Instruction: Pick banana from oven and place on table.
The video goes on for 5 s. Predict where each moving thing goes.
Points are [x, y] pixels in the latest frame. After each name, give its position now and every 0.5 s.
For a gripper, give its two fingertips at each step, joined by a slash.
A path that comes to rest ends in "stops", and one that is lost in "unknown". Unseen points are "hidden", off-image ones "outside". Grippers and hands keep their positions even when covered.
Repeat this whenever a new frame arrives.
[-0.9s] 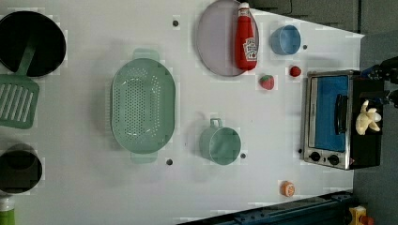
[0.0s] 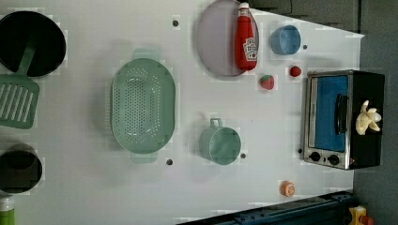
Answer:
peeled toy banana: [368, 118] [368, 118] [368, 118] [367, 118] [363, 119] [364, 122] hidden hidden [347, 128] [323, 129] [288, 131]
black robot gripper: outside outside outside [375, 110]/[379, 132] [366, 109]/[372, 124] [362, 111]/[372, 122] outside outside [336, 113]/[348, 123] [313, 116]/[326, 125] [280, 120]/[293, 128]

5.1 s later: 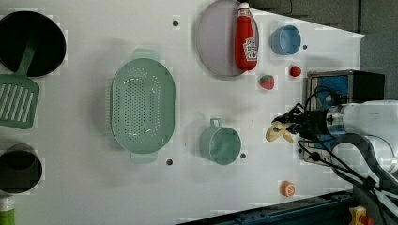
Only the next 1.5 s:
peeled toy banana: [279, 131] [257, 119] [253, 120] [251, 122]
black robot gripper: [272, 121]/[285, 129] [267, 113]/[282, 131] [320, 103]/[334, 124] [379, 92]/[393, 116]

